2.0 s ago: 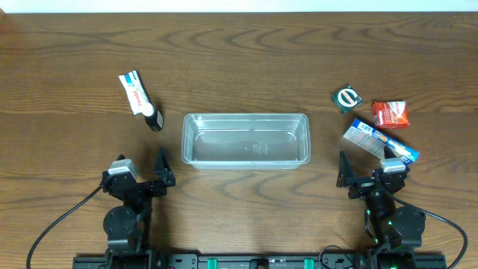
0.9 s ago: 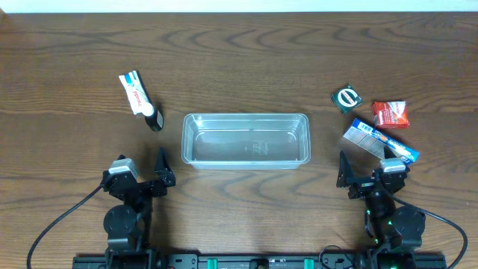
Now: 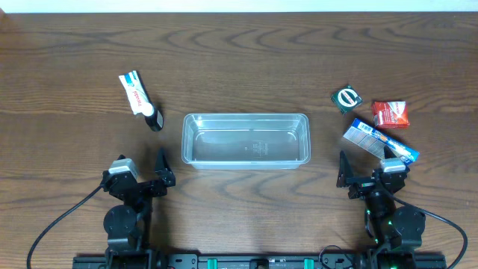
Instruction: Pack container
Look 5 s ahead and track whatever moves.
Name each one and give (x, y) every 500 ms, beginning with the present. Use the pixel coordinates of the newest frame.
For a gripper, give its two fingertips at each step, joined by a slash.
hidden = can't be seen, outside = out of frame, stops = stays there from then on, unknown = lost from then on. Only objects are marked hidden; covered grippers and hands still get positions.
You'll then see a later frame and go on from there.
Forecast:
blue Kool Fever box: (381, 143) (381, 143) (381, 143) (381, 143) (381, 143) (380, 142) (380, 142) (376, 145) (360, 87) (265, 105) (265, 120)
robot's right gripper: (343, 152)/(383, 147) (344, 151)/(384, 146) (365, 132)/(411, 128) (387, 86)/(427, 96) (377, 111)/(417, 112) (367, 134)/(400, 135) (381, 137)/(386, 137) (381, 140)/(381, 140) (369, 87)/(369, 87) (276, 108)/(276, 108) (268, 121)/(268, 121)

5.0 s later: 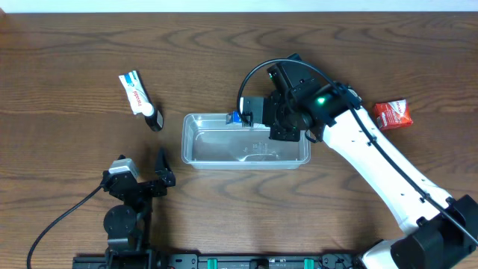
blue Kool Fever box: (265, 120) (270, 132) (271, 134) (272, 133) (272, 134) (273, 134) (273, 146) stops
robot's right gripper: (268, 121)/(268, 121) (270, 129)/(270, 129) (271, 130)/(271, 130) (271, 129)/(271, 129) (273, 133)/(273, 123) (276, 141)/(277, 126) (278, 153)/(280, 136) (260, 137)/(270, 112) (268, 124)/(268, 124) (269, 143)/(269, 143) (272, 154)/(272, 154)

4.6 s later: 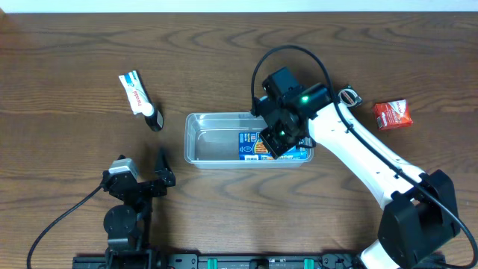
robot's left gripper: (125, 149)/(163, 145) (125, 149)/(163, 145) (125, 149)/(164, 145) (125, 149)/(163, 145) (125, 149)/(163, 145) (125, 149)/(163, 145) (117, 142)/(157, 135) (110, 79)/(147, 67) (104, 69)/(139, 57) (111, 76)/(142, 65) (118, 90)/(147, 79)
robot's right gripper: (271, 148)/(271, 148) (271, 154)/(271, 154) (272, 155)/(272, 155) (263, 120)/(274, 113) (334, 73)/(366, 75) (374, 77)/(410, 89) (373, 79)/(408, 91) (363, 80)/(399, 90) stops

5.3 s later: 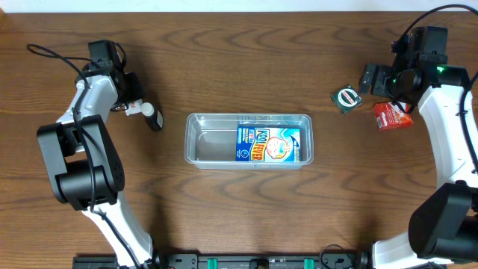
white Panadol box: (129, 94) (129, 91) (186, 82) (237, 107) (262, 152) stops
robot's left gripper: (126, 86)/(138, 81) (125, 80)/(133, 77) (141, 51)/(152, 52) (243, 87)/(253, 102) (269, 116)/(272, 132) (247, 88)/(266, 124) (152, 70)/(192, 83) (142, 81)/(180, 88) (135, 81)/(173, 87) (123, 78)/(161, 82) (108, 83)/(145, 82)
robot's right gripper: (361, 80)/(397, 90) (362, 81)/(398, 90) (363, 81)/(399, 90) (363, 81)/(399, 90) (363, 81)/(399, 90) (361, 78)/(397, 86) (377, 79)/(410, 98) (391, 103)/(413, 131) (387, 106)/(405, 134) (388, 98)/(406, 126) (389, 95)/(406, 124)

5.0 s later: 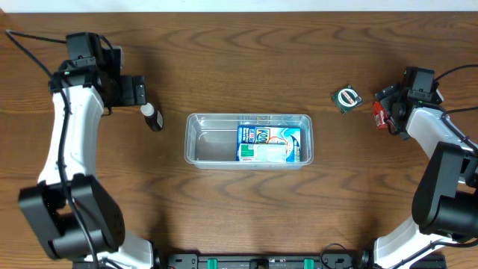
small red box: (391, 114) (388, 114) (385, 113) (385, 113) (339, 98) (295, 95) (263, 111) (230, 128) (217, 138) stops
robot's right gripper: (389, 95)/(406, 124) (384, 96)/(402, 123) (383, 101)/(399, 121) (383, 105)/(399, 118) (340, 85)/(359, 91) (266, 94)/(287, 88) (223, 119)/(242, 114) (210, 127)/(230, 126) (206, 137)/(226, 137) (206, 140)/(226, 140) (210, 137)/(232, 137)

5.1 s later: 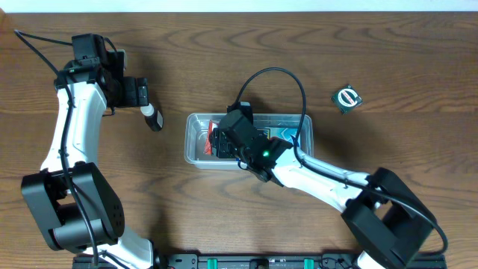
robot's right gripper: (210, 138)/(232, 138) (209, 139)/(233, 140) (204, 137)/(230, 135) (210, 140)/(230, 132) (214, 142)/(228, 132) (211, 134)/(211, 134) (203, 144)/(203, 144) (202, 150)/(202, 150) (209, 147)/(209, 147) (258, 82)/(285, 77) (326, 76)/(362, 80)

